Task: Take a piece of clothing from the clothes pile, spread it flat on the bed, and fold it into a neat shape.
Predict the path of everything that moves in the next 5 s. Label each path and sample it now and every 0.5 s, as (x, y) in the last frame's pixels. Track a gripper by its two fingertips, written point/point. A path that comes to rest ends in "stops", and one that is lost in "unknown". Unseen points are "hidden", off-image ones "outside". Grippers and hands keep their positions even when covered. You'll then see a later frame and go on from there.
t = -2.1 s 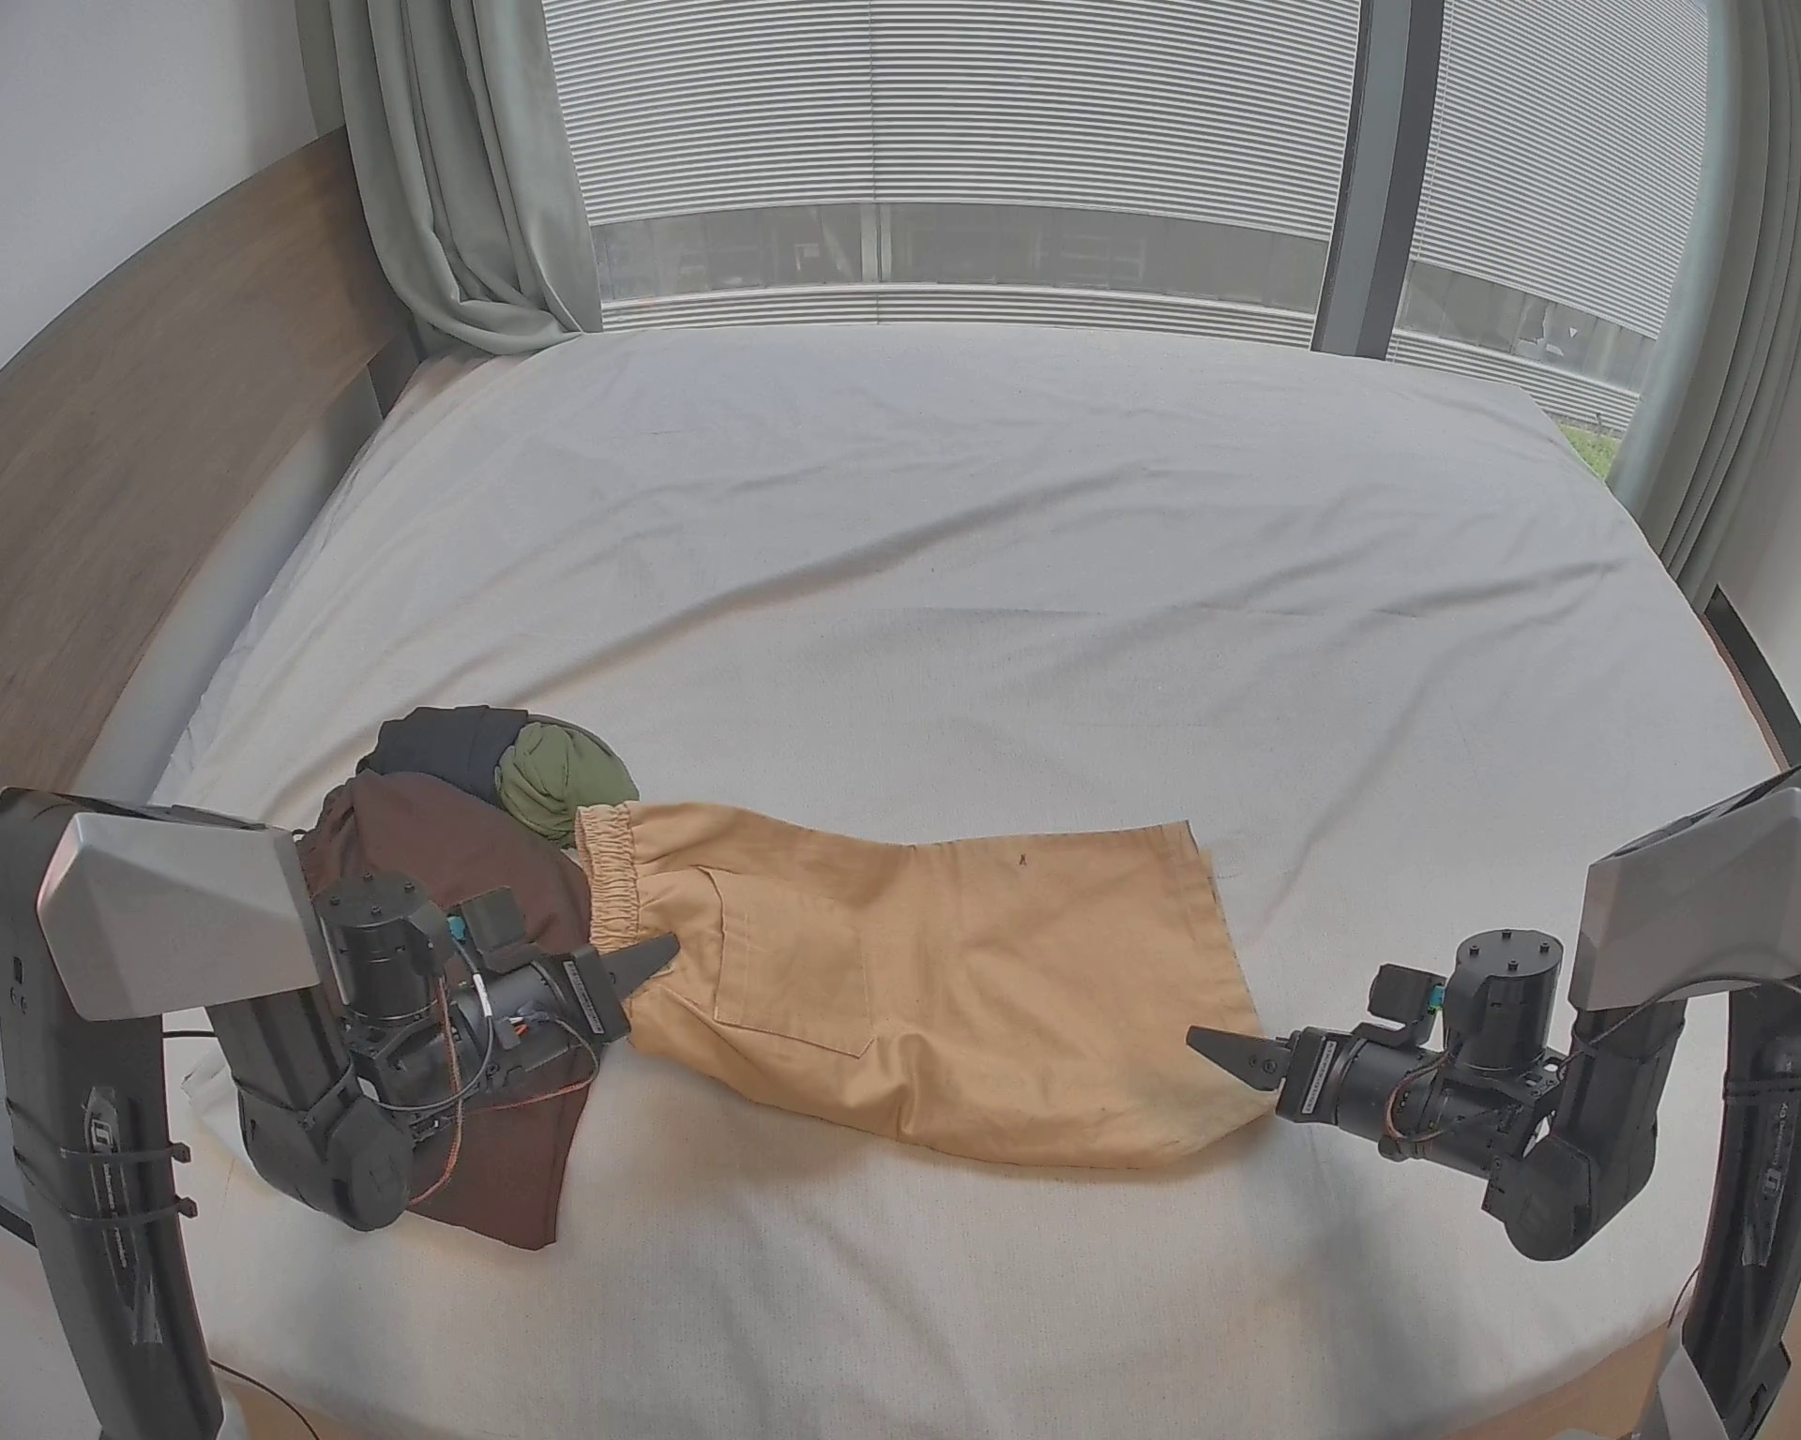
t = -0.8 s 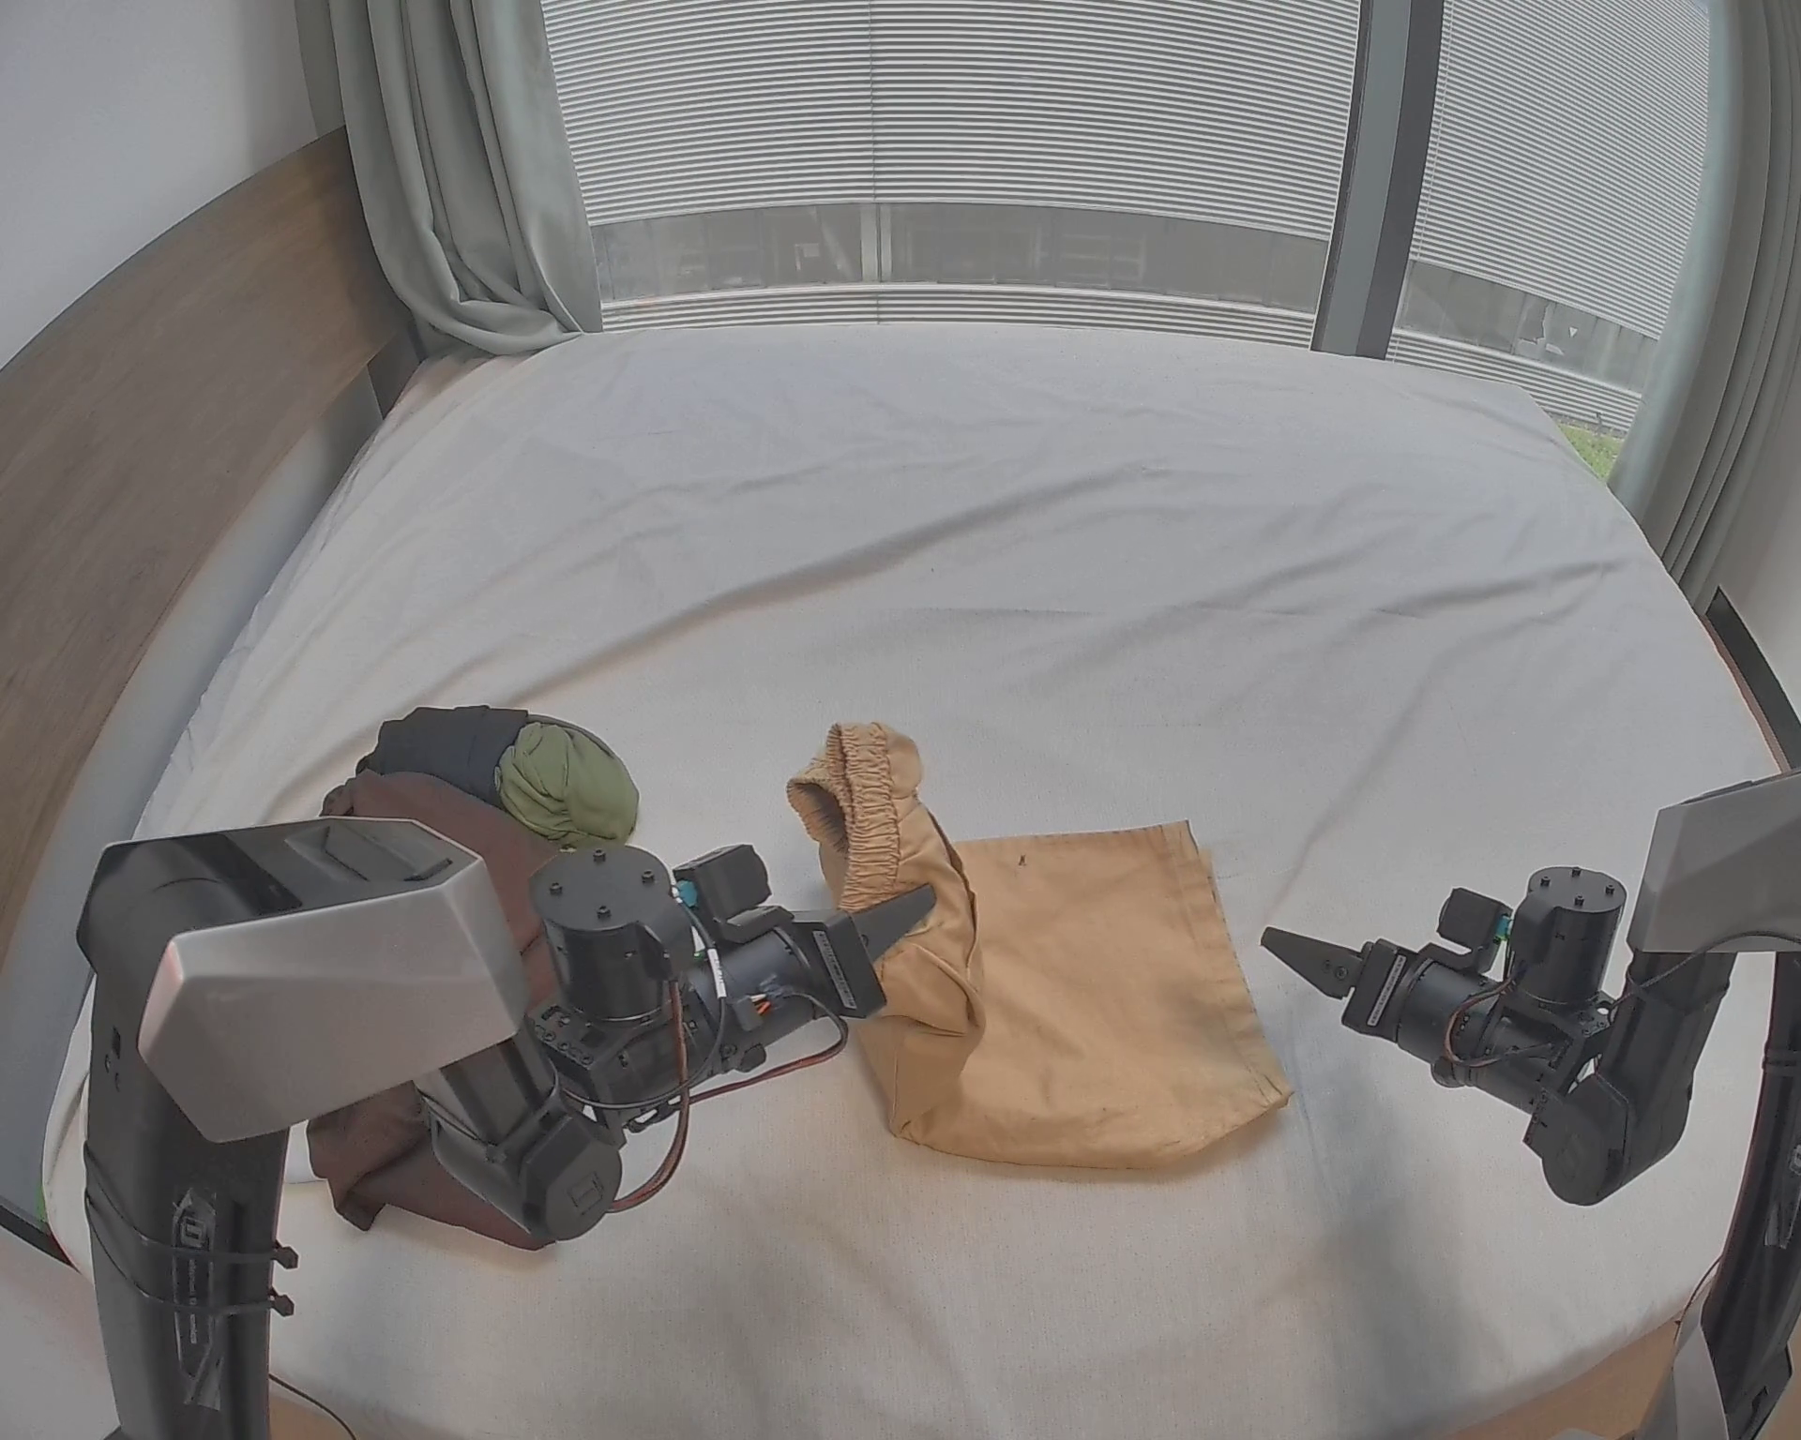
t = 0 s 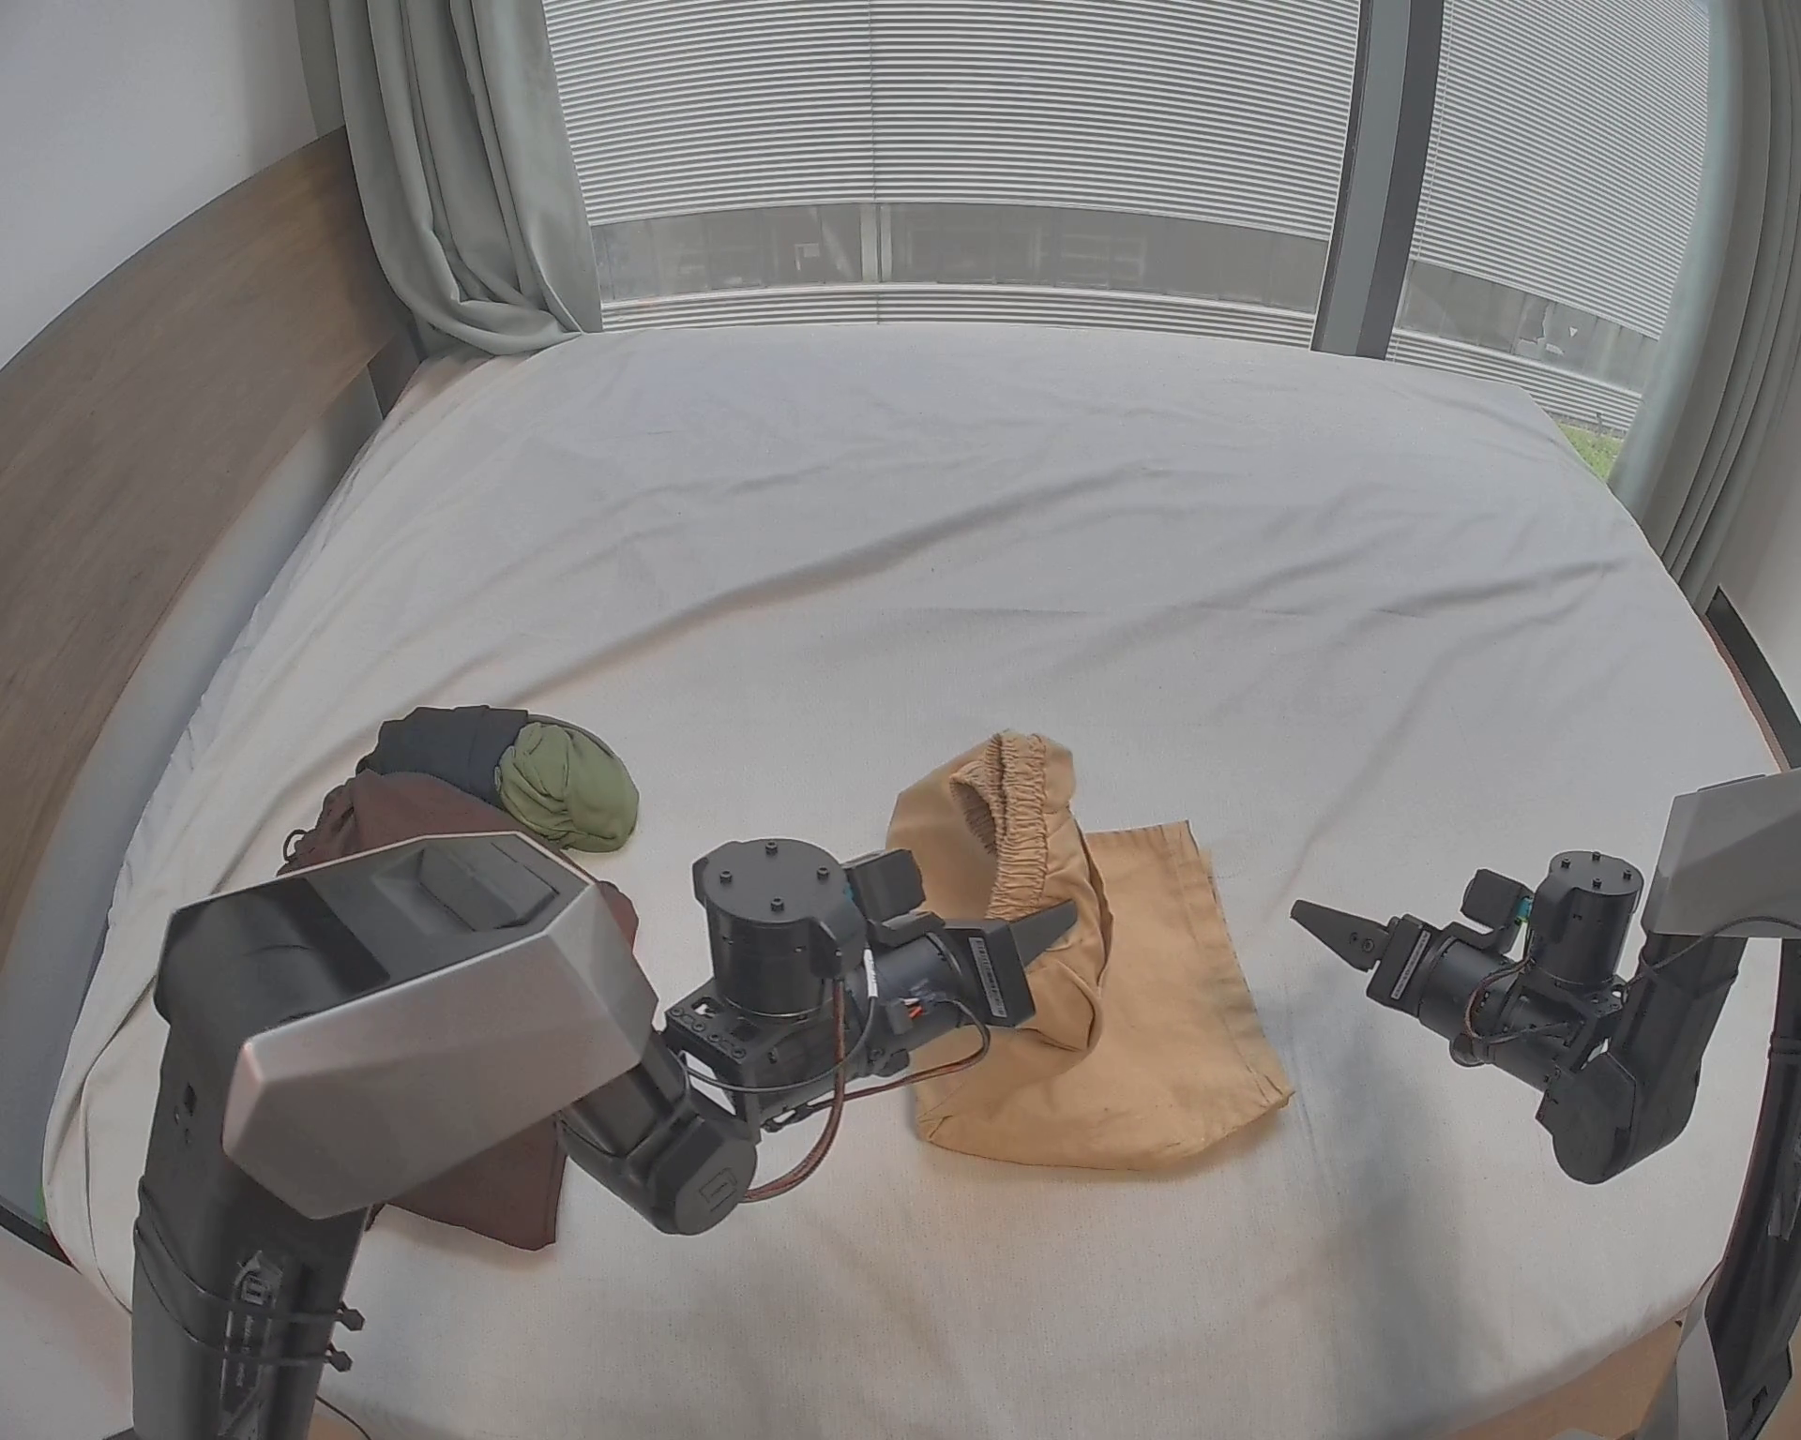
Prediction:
tan shorts: (1075, 970) (1092, 984) (1095, 987) (1109, 996) stops
robot's left gripper: (1052, 905)/(1066, 904) (1115, 939)/(1129, 939) (1131, 948)/(1145, 948) (1079, 945)/(1191, 947) (969, 920)/(1082, 914) (691, 835)/(777, 807) (460, 798)/(506, 776) (415, 837)/(488, 879) (405, 880)/(498, 976) (429, 965)/(517, 1062) (436, 979)/(523, 1079)
robot's right gripper: (1302, 904)/(1371, 933) (1310, 893)/(1378, 925) (1311, 890)/(1378, 923) (1308, 895)/(1375, 927) (1294, 918)/(1363, 948) (1279, 930)/(1349, 959) (1262, 940)/(1334, 966) (1243, 951)/(1319, 973) (1255, 963)/(1333, 981) (1251, 1044)/(1330, 1061) (1206, 1058)/(1282, 1084)

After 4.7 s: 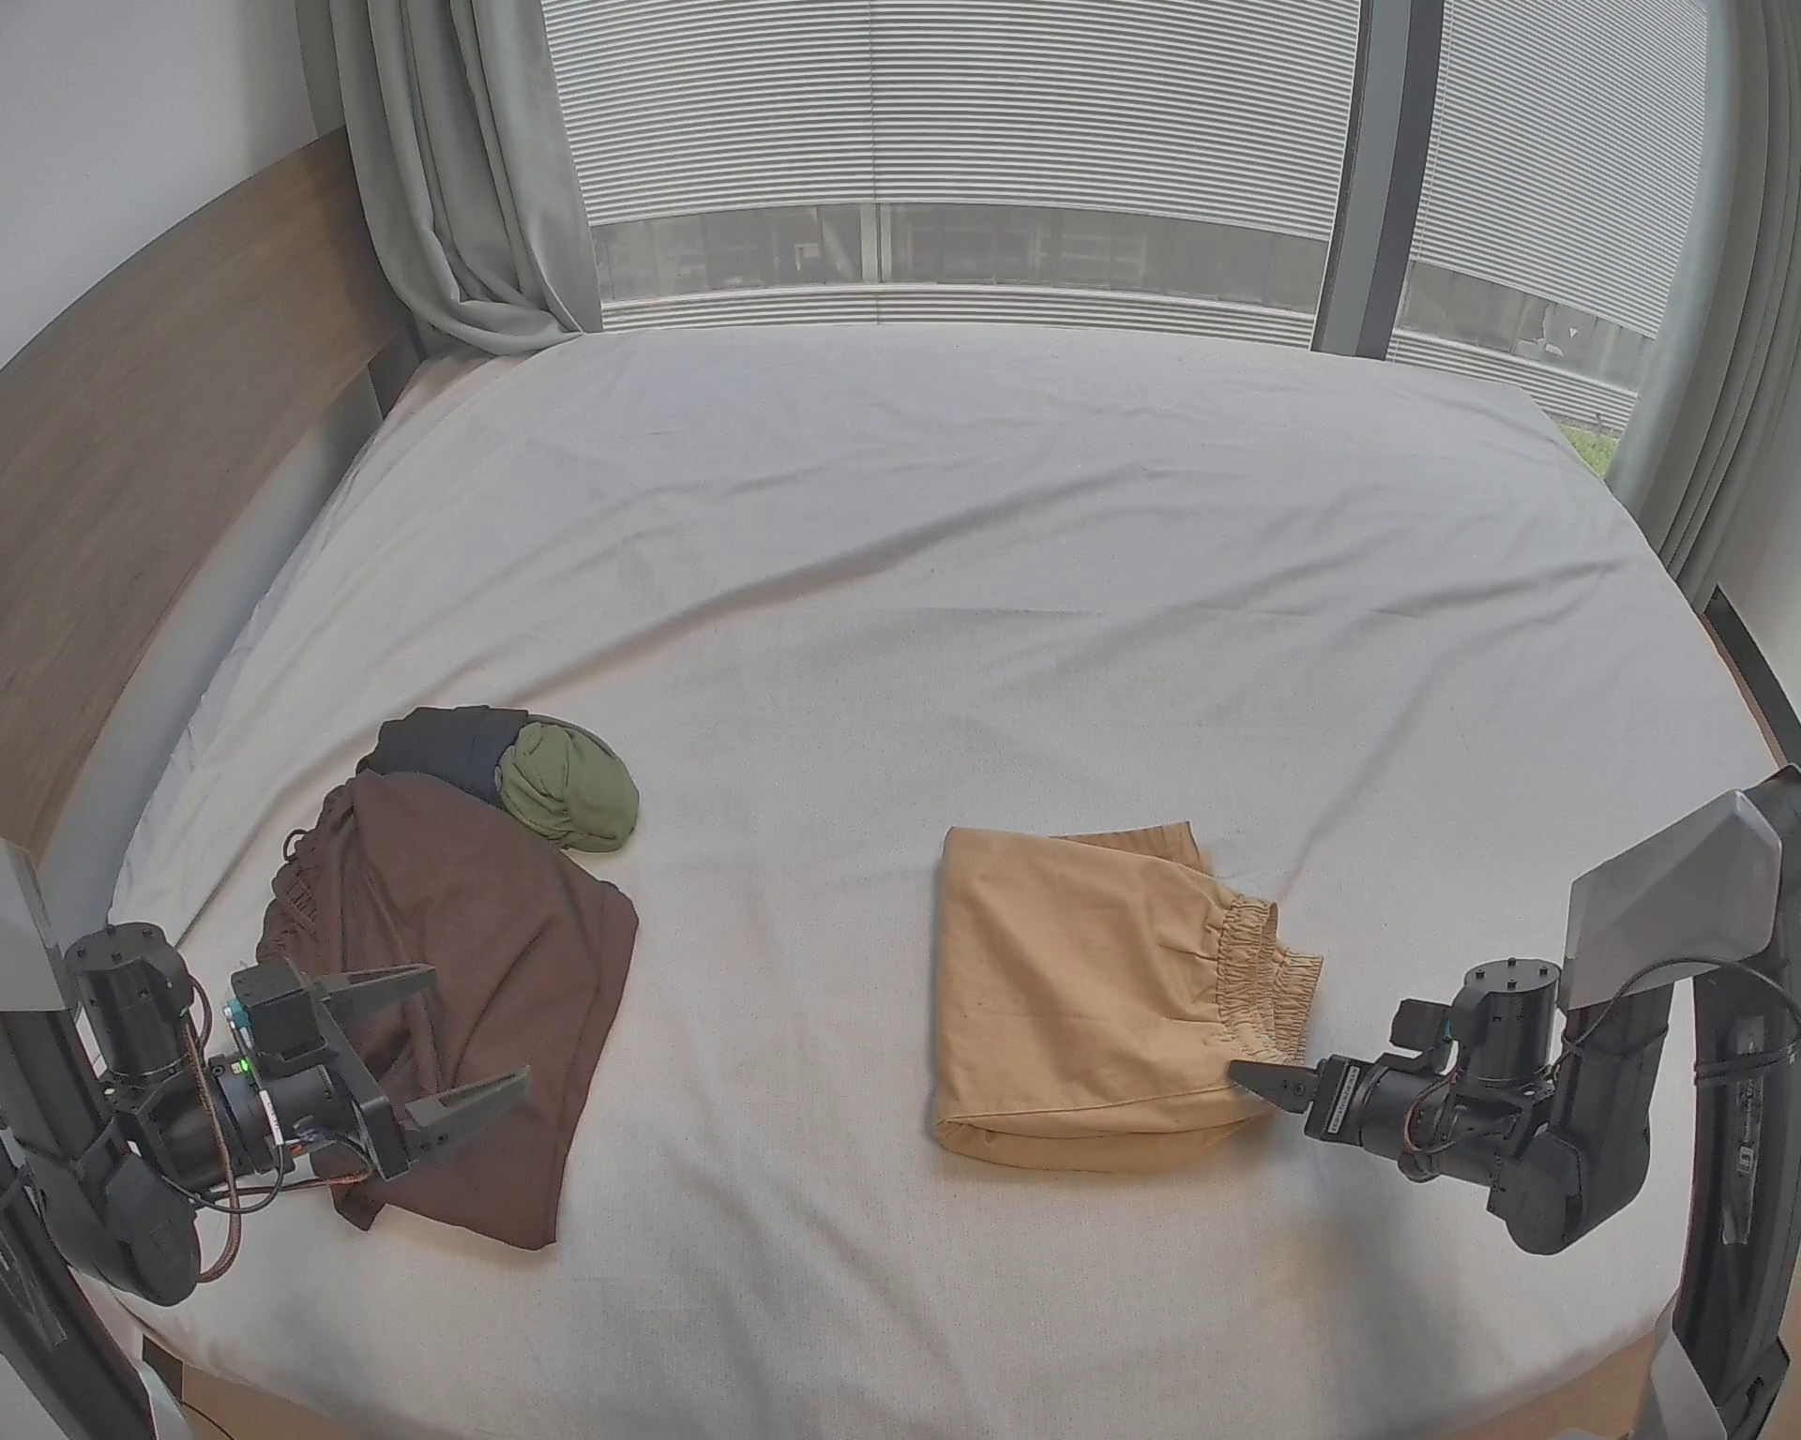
tan shorts: (1109, 996) (1110, 996) (1111, 996) (1105, 994) (1092, 975) (1074, 926) (1051, 850) (1027, 774) (1006, 724) (988, 713) (973, 740)
robot's left gripper: (432, 972)/(519, 1069) (435, 978)/(522, 1079) (434, 984)/(520, 1087) (434, 987)/(520, 1091) (438, 988)/(523, 1093) (440, 990)/(525, 1096) (443, 994)/(528, 1099) stops
robot's right gripper: (1238, 1061)/(1318, 1078) (1182, 1056)/(1257, 1086) (1162, 1061)/(1236, 1088) (1183, 1078)/(1199, 1084) (1141, 1008)/(1158, 1012) (1136, 897)/(1152, 901) (1103, 797)/(1119, 805) (1059, 683)/(1076, 692) (1034, 662)/(1051, 673) (1013, 634)/(1030, 645) (1003, 671)/(1019, 680)

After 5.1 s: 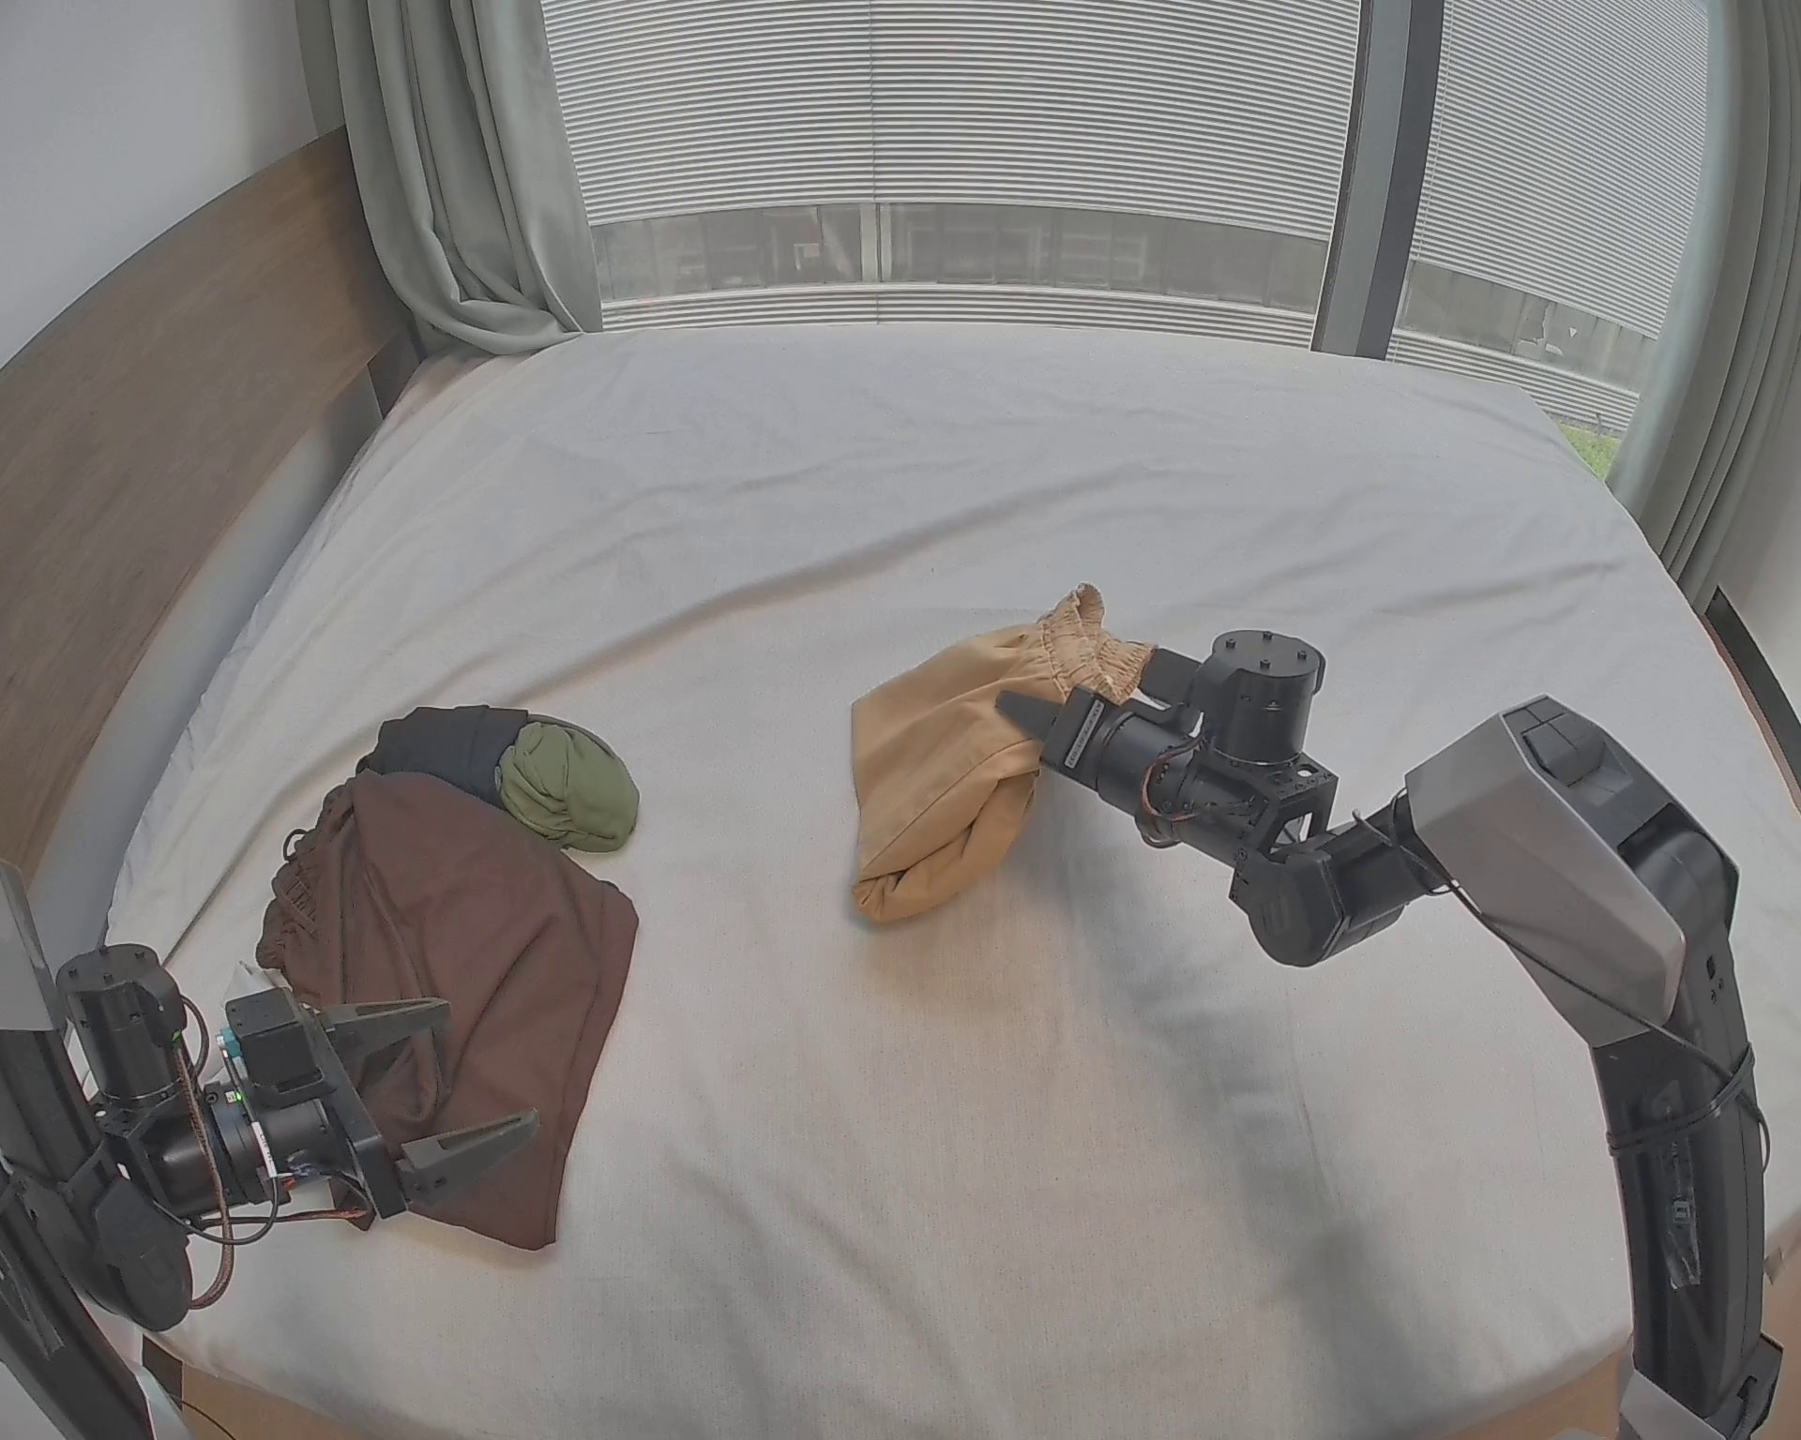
tan shorts: (971, 757) (1005, 807) (1013, 816) stops
robot's left gripper: (445, 1007)/(527, 1114) (448, 1008)/(530, 1115) (449, 1009)/(531, 1116) (450, 1008)/(531, 1116) (449, 1009)/(530, 1115) (450, 1010)/(530, 1113) (483, 1000)/(550, 1082) (614, 1053)/(652, 1208) (539, 1198)/outside (310, 1316)/outside (205, 1322)/outside
robot's right gripper: (1007, 693)/(1023, 702) (1059, 811)/(1075, 819) (1057, 839)/(1134, 873) (1151, 741)/(1235, 780) (1073, 749)/(1162, 782) (1060, 831)/(1148, 857) (1082, 770)/(1175, 801) (1249, 839)/(1353, 837) (1501, 870)/(1579, 846) (1714, 942)/(1763, 901) (1679, 1204)/(1760, 1134)

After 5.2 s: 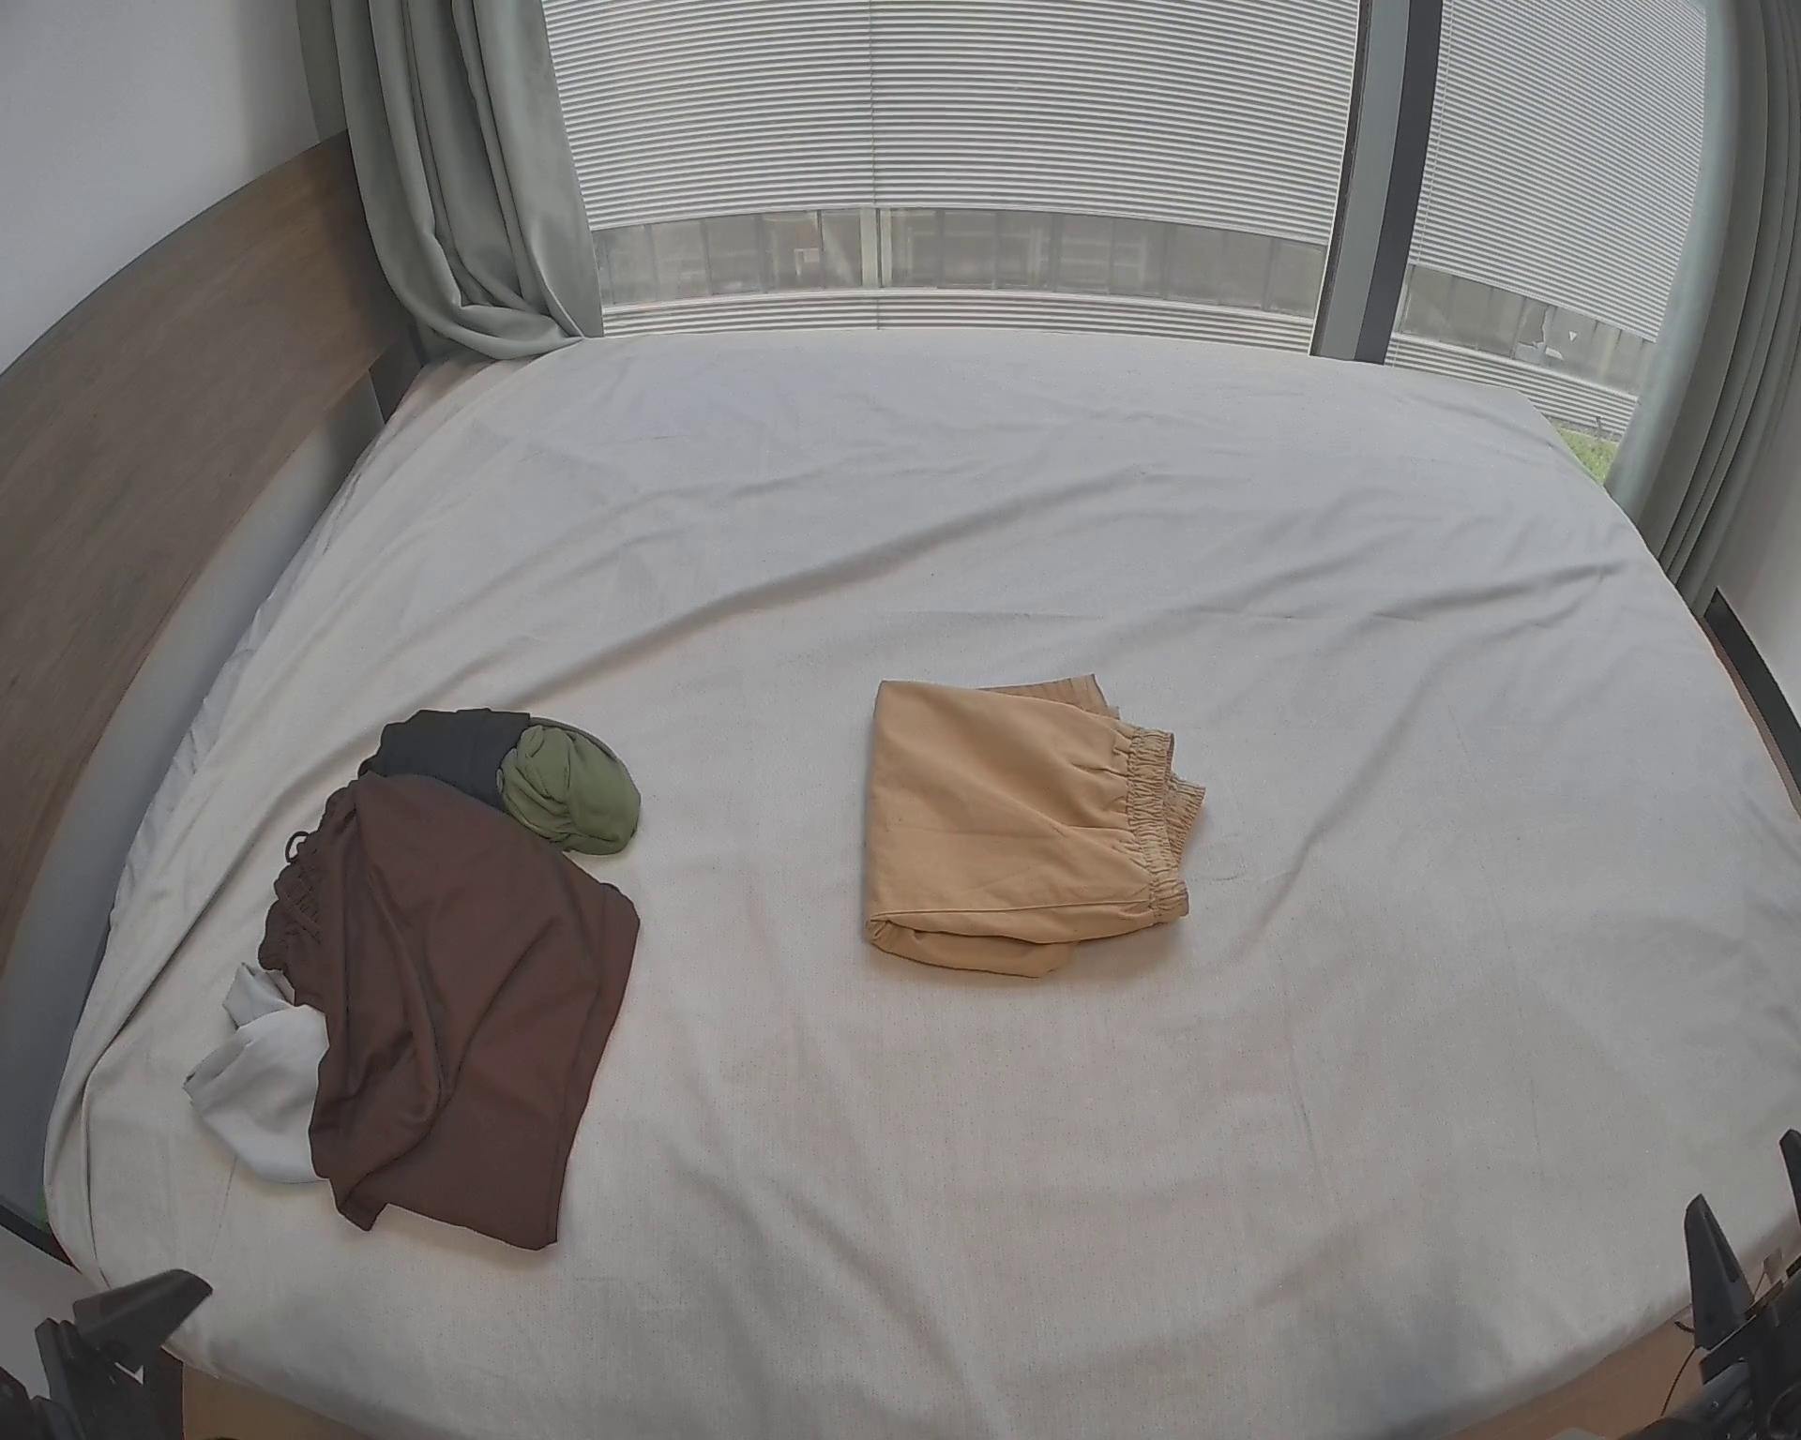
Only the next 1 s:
robot's left gripper: (195, 1285)/outside (77, 1189)/(203, 1277) (81, 1203)/(209, 1279)

